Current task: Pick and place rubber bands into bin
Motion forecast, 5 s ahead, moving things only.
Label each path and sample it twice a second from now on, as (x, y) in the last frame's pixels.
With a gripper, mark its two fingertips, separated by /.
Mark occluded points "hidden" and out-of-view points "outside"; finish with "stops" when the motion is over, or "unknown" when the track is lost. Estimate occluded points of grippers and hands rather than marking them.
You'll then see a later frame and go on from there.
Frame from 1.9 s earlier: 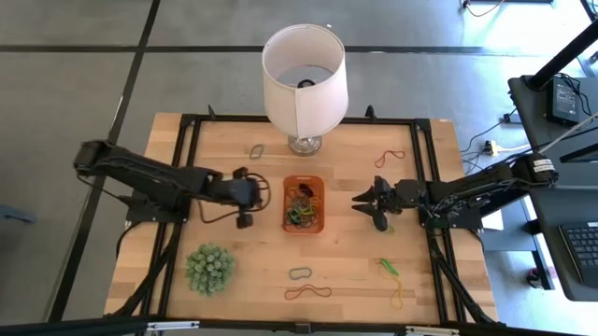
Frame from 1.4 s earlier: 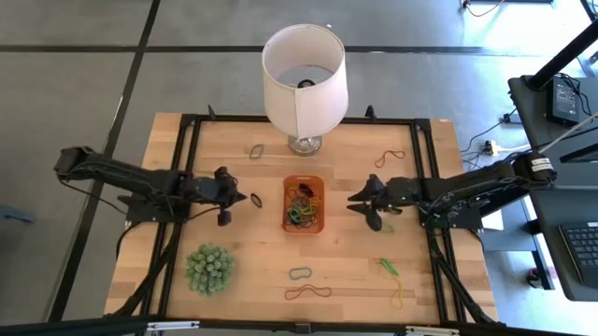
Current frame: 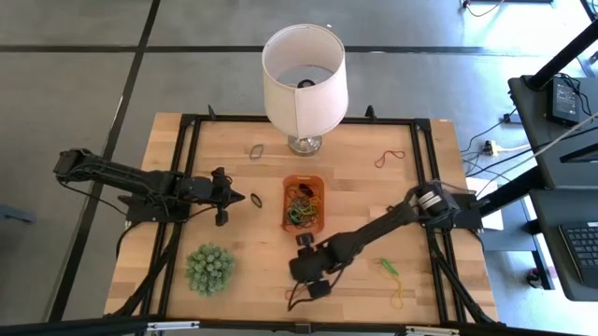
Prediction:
robot's left gripper: (245, 198)/(245, 198) (245, 198)/(245, 198) (245, 198)/(245, 198) (245, 198)/(245, 198) (245, 197)/(245, 197) (245, 195)/(245, 195) (245, 195)/(245, 195) (245, 195)/(245, 195) (244, 193)/(244, 193) (244, 189)/(247, 199) (253, 184)/(257, 194)
robot's right gripper: (302, 273)/(299, 264) (303, 271)/(303, 270) (308, 265)/(308, 265) (302, 230)/(302, 230) (298, 191)/(298, 191) (300, 196)/(300, 193) (302, 197)/(304, 187) (315, 191)/(316, 183) (351, 194)/(353, 190) (356, 205)/(358, 202) (353, 204)/(355, 201)

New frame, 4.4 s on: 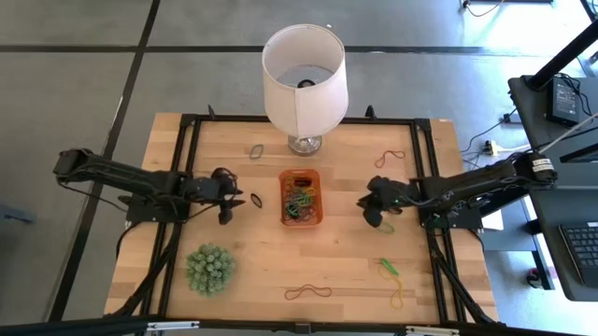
black rubber band: (256, 200) (256, 200) hidden hidden hidden hidden hidden hidden hidden hidden (300, 191)
robot's left gripper: (244, 194)/(245, 202) (253, 182)/(258, 193) (251, 191)/(255, 201) (256, 200)/(256, 200) (275, 188)/(275, 188) (304, 191)/(304, 191) (298, 192)/(298, 192) (296, 195)/(296, 195) (298, 191)/(299, 196) (290, 181)/(291, 187) (269, 190)/(270, 193)

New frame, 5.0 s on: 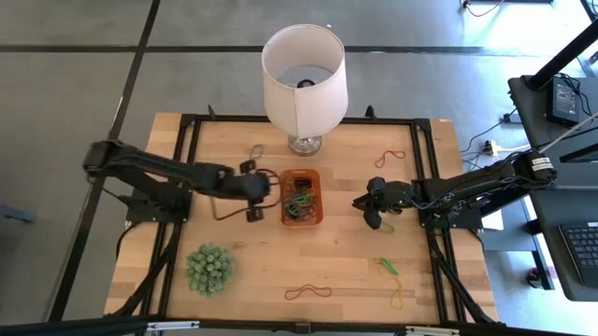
robot's left gripper: (269, 190)/(270, 193) (258, 198)/(258, 198) (257, 195)/(257, 196) (262, 187)/(262, 188) (262, 189)/(262, 189) (262, 193)/(262, 193) (262, 196)/(262, 196) stops
robot's right gripper: (352, 205)/(354, 202) (351, 205)/(352, 201) (351, 193)/(351, 193) (373, 159)/(375, 159) (383, 151)/(391, 150) (382, 160)/(387, 160) (377, 161)/(377, 161) (354, 165)/(354, 165) (311, 178)/(311, 178) (301, 198)/(301, 198) (301, 206)/(302, 204)

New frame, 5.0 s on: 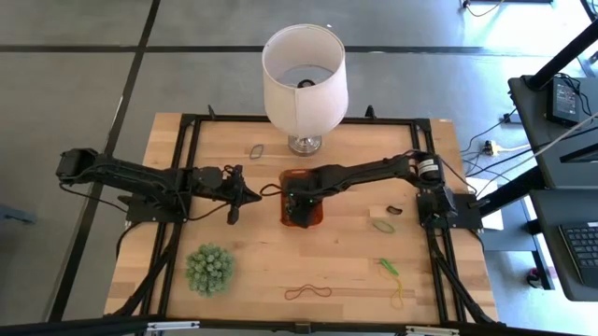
robot's left gripper: (262, 199)/(262, 199) (262, 198)/(262, 198) (262, 197)/(262, 197) (262, 189)/(262, 190) (254, 154)/(260, 161) (251, 141)/(257, 146) (251, 152)/(255, 156) (254, 161)/(254, 161) (250, 170)/(250, 170) (245, 157)/(248, 160) (249, 163)/(253, 165)
robot's right gripper: (301, 207)/(302, 204) (301, 200)/(304, 194) (325, 186)/(328, 179) (351, 207)/(355, 201) (349, 216)/(351, 211) stops

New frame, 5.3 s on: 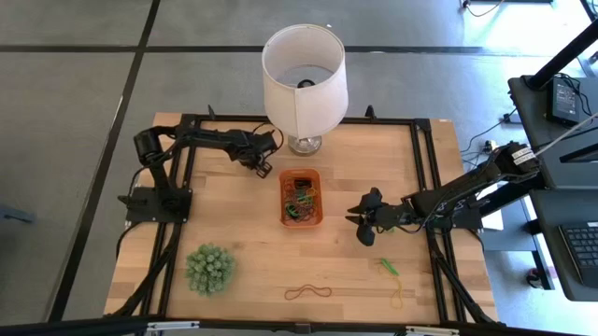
robot's left gripper: (251, 166)/(252, 166) (251, 169)/(252, 169) (258, 164)/(258, 165) (256, 164)/(261, 169) (257, 169)/(259, 170) (259, 170)/(259, 170) (265, 174)/(265, 174) (300, 191)/(300, 191) (304, 200)/(304, 200) (303, 194)/(305, 200) (294, 181)/(295, 188)

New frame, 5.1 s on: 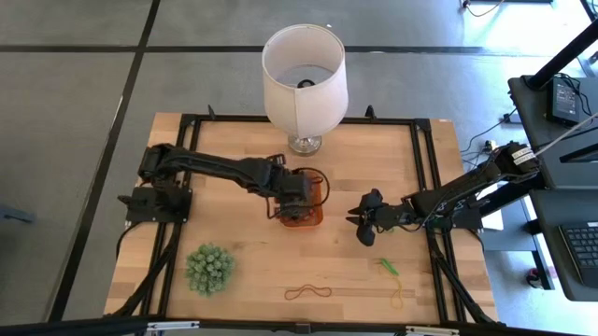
robot's left gripper: (288, 182)/(289, 189) (269, 187)/(271, 195) (262, 199)/(262, 207) (253, 202)/(254, 209) (264, 209)/(263, 216) (261, 202)/(261, 209) (261, 199)/(261, 207) (262, 197)/(262, 204) (262, 198)/(262, 206) (267, 195)/(267, 202) (267, 193)/(268, 200)
robot's right gripper: (346, 219)/(348, 213) (346, 219)/(348, 213) (343, 222)/(345, 217) (352, 221)/(355, 215) (394, 215)/(397, 211) (394, 213)/(396, 210) (382, 205)/(382, 205) (339, 187)/(339, 187) (295, 202)/(295, 202) (299, 206)/(299, 205) (299, 205)/(299, 198)

